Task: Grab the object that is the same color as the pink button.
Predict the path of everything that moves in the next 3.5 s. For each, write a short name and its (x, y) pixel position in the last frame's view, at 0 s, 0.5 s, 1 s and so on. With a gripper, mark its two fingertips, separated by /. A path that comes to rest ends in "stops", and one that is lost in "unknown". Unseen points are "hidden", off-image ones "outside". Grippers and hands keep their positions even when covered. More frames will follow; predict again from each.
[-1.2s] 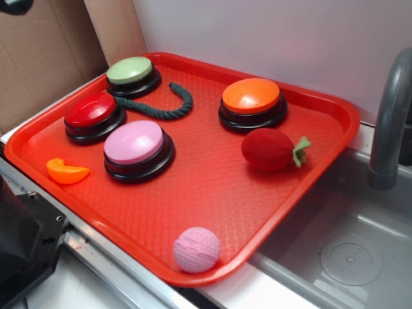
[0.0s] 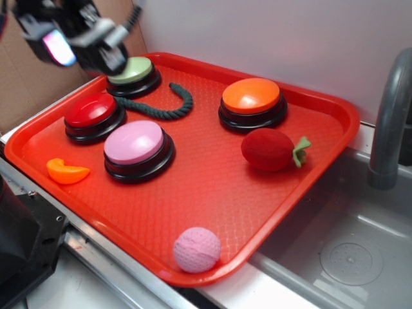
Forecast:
pink knitted ball: (197, 250) (197, 250) (197, 250) (197, 250) (194, 246) (183, 228) (136, 160) (88, 109)
robot's right gripper: (79, 71)/(118, 77) (135, 140)/(174, 147) (175, 196)/(215, 211) (185, 237)/(227, 257) (200, 250)/(238, 270) (192, 238)/(222, 253) (146, 165)/(175, 175) (82, 101)/(110, 109)

